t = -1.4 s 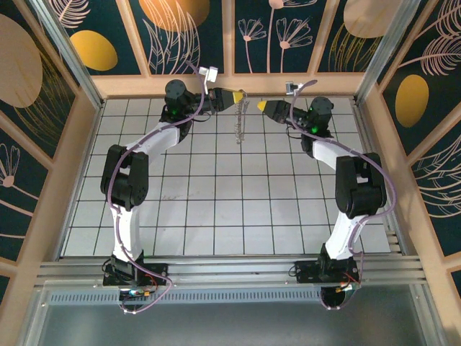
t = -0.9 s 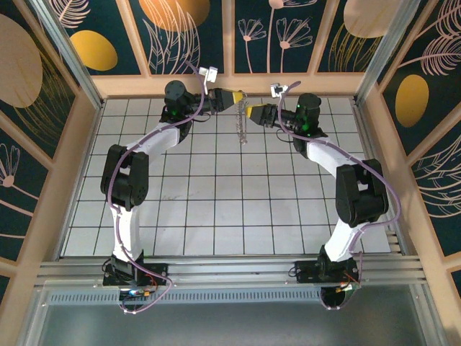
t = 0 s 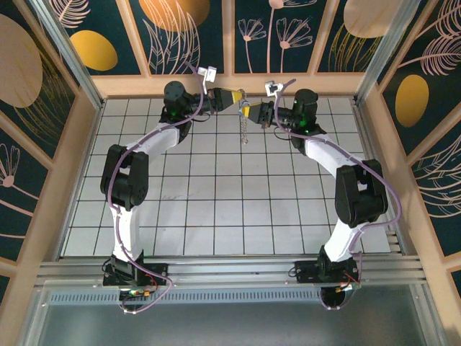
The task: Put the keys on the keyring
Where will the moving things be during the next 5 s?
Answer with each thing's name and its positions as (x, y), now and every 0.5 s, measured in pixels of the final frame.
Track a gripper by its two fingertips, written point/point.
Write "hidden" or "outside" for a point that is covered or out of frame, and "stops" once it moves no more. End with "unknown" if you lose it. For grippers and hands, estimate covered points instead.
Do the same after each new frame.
large metal keyring with small rings: (243, 118) (242, 120) (240, 122) (238, 123) (234, 123) (235, 121) stops
blue-headed key: (245, 106) (244, 108) (243, 111) (241, 112) (238, 111) (238, 109) (242, 102) (245, 97) (244, 96) (241, 101) (239, 104)
robot's right gripper: (242, 109)/(242, 109) (238, 113)/(238, 113) (237, 114)/(237, 114) (239, 117)/(239, 117) (233, 115)/(233, 115) (252, 123)/(254, 122) (256, 99)/(258, 99) (245, 95)/(246, 95) (244, 93)/(245, 93) (241, 94)/(241, 94) (241, 95)/(241, 95)

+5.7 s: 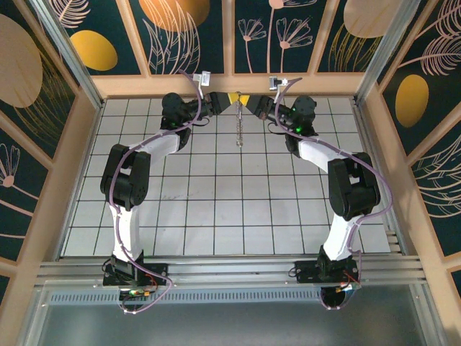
blue-headed key: (241, 105) (251, 108) (249, 107) (248, 108) (246, 109) (246, 110) (246, 110) (246, 111) (246, 111) (247, 106) (247, 103)
robot's left gripper: (236, 95)/(236, 95) (236, 91)/(238, 93) (237, 80)/(240, 83) (239, 93)/(240, 94) (239, 99)/(240, 100) (239, 98)/(240, 99) (241, 98)/(242, 99) (241, 100)/(241, 100) (241, 101)/(241, 101) (242, 96)/(242, 96) (242, 93)/(242, 93)
robot's right gripper: (241, 98)/(241, 98) (250, 98)/(250, 98) (249, 95)/(249, 95) (247, 100)/(247, 100) (244, 100)/(244, 100) (244, 101)/(244, 101) (244, 101)/(244, 101) (244, 101)/(244, 101) (244, 102)/(244, 101) (261, 102)/(262, 102) (249, 107)/(251, 106)

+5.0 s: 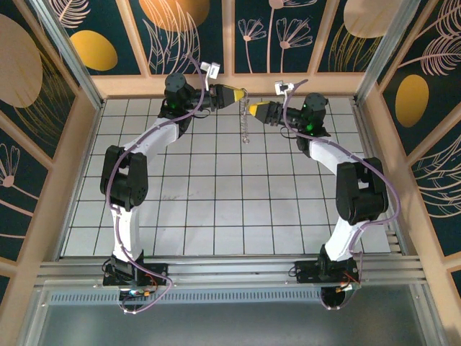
large metal keyring with small rings: (244, 117) (243, 119) (243, 118) (240, 118) (240, 105) (240, 118) (241, 117) (243, 115) (243, 114) (244, 116) (245, 118)
blue-headed key: (247, 103) (249, 103) (249, 104) (246, 109) (237, 107) (248, 107) (246, 103) (248, 103) stops
robot's right gripper: (249, 107)/(251, 106) (246, 107)/(247, 106) (244, 109)/(244, 109) (240, 116)/(241, 116) (233, 112)/(233, 112) (236, 124)/(238, 123) (259, 119)/(261, 118) (258, 93)/(260, 94) (252, 87)/(253, 88) (249, 89)/(249, 90) (248, 90)/(248, 90)

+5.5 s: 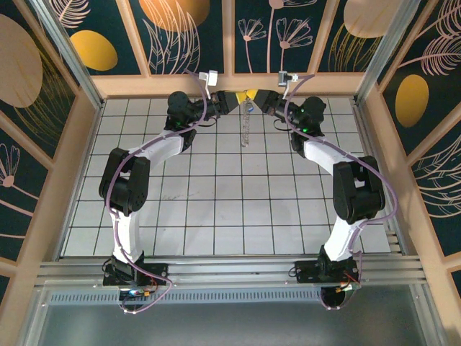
large metal keyring with small rings: (246, 120) (248, 125) (251, 127) (247, 128) (245, 129) (247, 128) (247, 129) stops
blue-headed key: (250, 108) (253, 115) (255, 117) (252, 118) (247, 121) stops
robot's left gripper: (245, 95)/(245, 95) (248, 100)/(248, 100) (244, 92)/(246, 97) (243, 98)/(244, 102) (245, 103)/(245, 106) (245, 104)/(246, 107) (247, 105)/(248, 107) (243, 105)/(245, 108) (240, 99)/(242, 102) (244, 103)/(245, 106) (244, 105)/(244, 105)
robot's right gripper: (248, 91)/(248, 91) (251, 96)/(251, 96) (256, 99)/(256, 99) (252, 102)/(252, 102) (249, 103)/(249, 103) (249, 102)/(249, 102) (249, 102)/(249, 102) (251, 102)/(251, 102) (248, 101)/(248, 101) stops

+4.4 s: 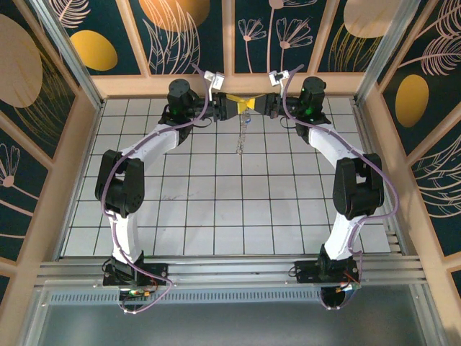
large metal keyring with small rings: (243, 128) (243, 129) (243, 130) (244, 130) (245, 130) (245, 130) (246, 130) (256, 138) (254, 136) stops
blue-headed key: (248, 120) (248, 120) (249, 120) (249, 120) (250, 121) (250, 121) (251, 120) (255, 131) (255, 130) stops
robot's left gripper: (244, 102)/(245, 105) (244, 105)/(244, 106) (244, 105)/(244, 105) (244, 105)/(245, 106) (244, 106)/(245, 106) (245, 106)/(245, 106) (246, 107)/(246, 107) (252, 111)/(252, 112) stops
robot's right gripper: (246, 102)/(246, 102) (246, 103)/(246, 103) (246, 102)/(246, 102) (246, 102)/(246, 102) (246, 102)/(246, 102) (246, 102)/(246, 102) (248, 98)/(248, 98) (263, 94)/(264, 94) (267, 117)/(268, 117) (263, 125)/(265, 123) (259, 126)/(261, 124)

